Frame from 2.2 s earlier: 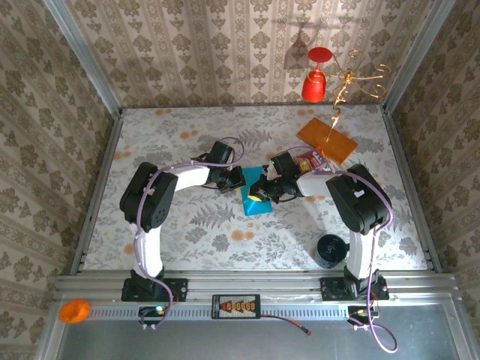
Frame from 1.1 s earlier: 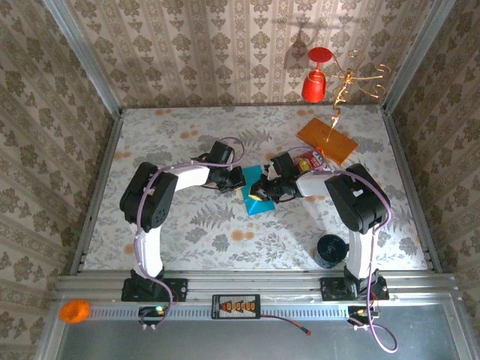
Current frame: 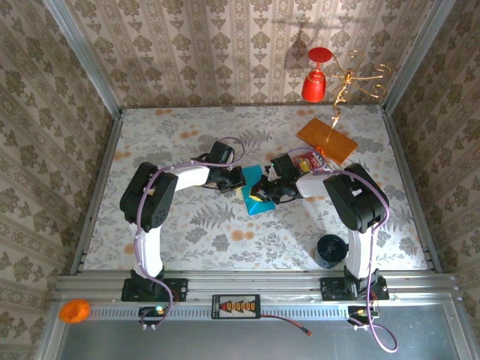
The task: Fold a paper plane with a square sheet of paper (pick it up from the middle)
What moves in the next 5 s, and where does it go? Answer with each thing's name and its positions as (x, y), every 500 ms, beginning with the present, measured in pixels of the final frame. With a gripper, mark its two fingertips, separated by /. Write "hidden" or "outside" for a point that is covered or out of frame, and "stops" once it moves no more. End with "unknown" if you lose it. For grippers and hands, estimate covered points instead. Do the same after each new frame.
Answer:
robot's left gripper: (244, 185)/(244, 185) (244, 185)/(244, 185) (244, 185)/(244, 185) (231, 176)/(232, 175) (242, 183)/(242, 183) (248, 191)/(248, 191) (247, 191)/(248, 191) (247, 192)/(247, 192) (247, 191)/(247, 191) stops

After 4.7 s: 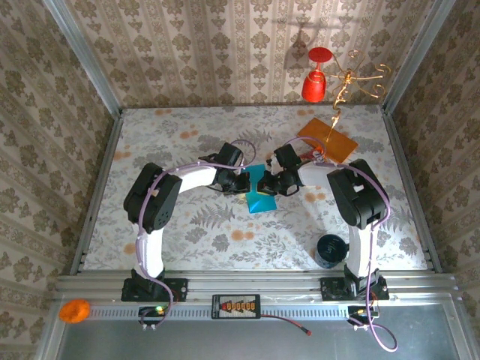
robot's left gripper: (248, 191)/(248, 191) (249, 185)/(249, 185) (256, 200)/(256, 200) (256, 203)/(256, 203) (255, 202)/(256, 202) (255, 201)/(256, 201) (254, 203)/(254, 203) (250, 207)/(250, 207) (238, 214)/(238, 214) (248, 202)/(248, 202) (248, 203)/(248, 203)

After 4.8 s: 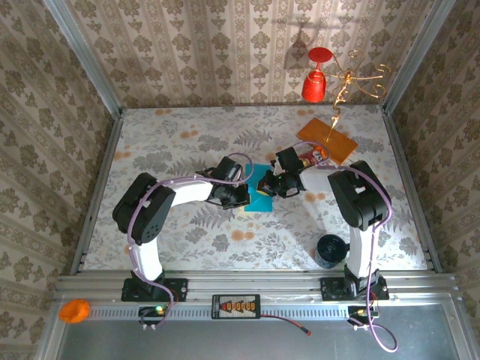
robot's left gripper: (248, 203)/(248, 203) (248, 203)/(248, 203) (248, 203)/(248, 203) (248, 203)/(248, 203) (248, 203)/(248, 203) (249, 203)/(249, 203) (249, 201)/(249, 201) (249, 189)/(252, 188) stops
robot's right gripper: (260, 190)/(260, 190) (261, 196)/(261, 196) (257, 201)/(257, 201) (255, 195)/(255, 195) (259, 197)/(259, 197) (272, 185)/(272, 185) (273, 178)/(277, 180) (269, 190)/(276, 194) (265, 189)/(270, 193) (263, 189)/(267, 193) (262, 191)/(266, 194)

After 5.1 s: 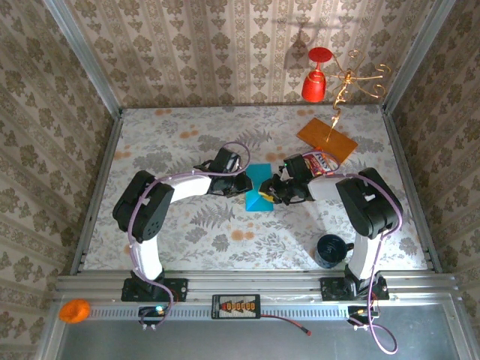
blue folded paper: (259, 187) (258, 187) (251, 174) (243, 161) (241, 154) (243, 153) (237, 157) (230, 168) (228, 181) (229, 186) (229, 186)
robot's left gripper: (248, 188)/(251, 187) (243, 192)/(246, 191) (223, 183)/(235, 175) (225, 171)/(235, 158) (234, 161)/(237, 154) (235, 159)/(236, 156) (232, 164)/(232, 163) (220, 164)/(222, 164) (221, 178)/(223, 179) (235, 189)/(241, 192) (209, 178)/(223, 174)
robot's right gripper: (260, 191)/(264, 195) (258, 191)/(259, 192) (254, 178)/(254, 178) (243, 156)/(243, 156) (243, 155)/(243, 156) (245, 155)/(246, 157) (256, 153)/(261, 160) (273, 157)/(282, 163) (283, 159)/(293, 165) (294, 159)/(304, 166) (270, 173)/(279, 176)

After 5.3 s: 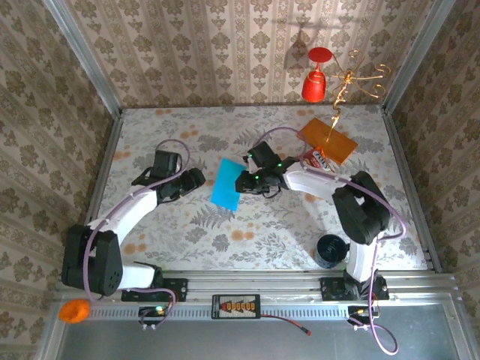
blue folded paper: (229, 184) (229, 188) (246, 193) (251, 191) (251, 191) (251, 191) (250, 187) stops
robot's left gripper: (187, 188)/(202, 179) (183, 192)/(202, 178) (194, 194)/(214, 182) (222, 203)/(239, 195) (238, 195)/(246, 191) (242, 188)/(245, 186) (243, 184)/(243, 184) stops
robot's right gripper: (239, 188)/(243, 188) (232, 198)/(236, 198) (252, 203)/(255, 203) (258, 191)/(262, 192) (260, 189)/(265, 191) (259, 180)/(271, 182) (253, 185)/(267, 179) (243, 207)/(252, 193) (246, 209)/(253, 198) (248, 203)/(254, 194) (247, 203)/(251, 197)

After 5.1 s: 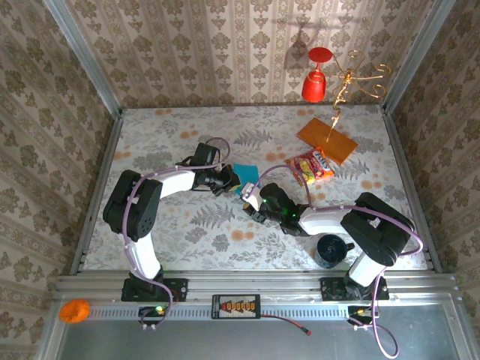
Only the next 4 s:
blue folded paper: (247, 186) (244, 189) (241, 194) (241, 197) (245, 197) stops
robot's right gripper: (247, 203)/(251, 197) (246, 205)/(248, 202) (241, 214)/(242, 212) (244, 216)/(245, 214) (246, 206)/(247, 205) (252, 205)/(254, 204) (252, 204)/(254, 203) stops

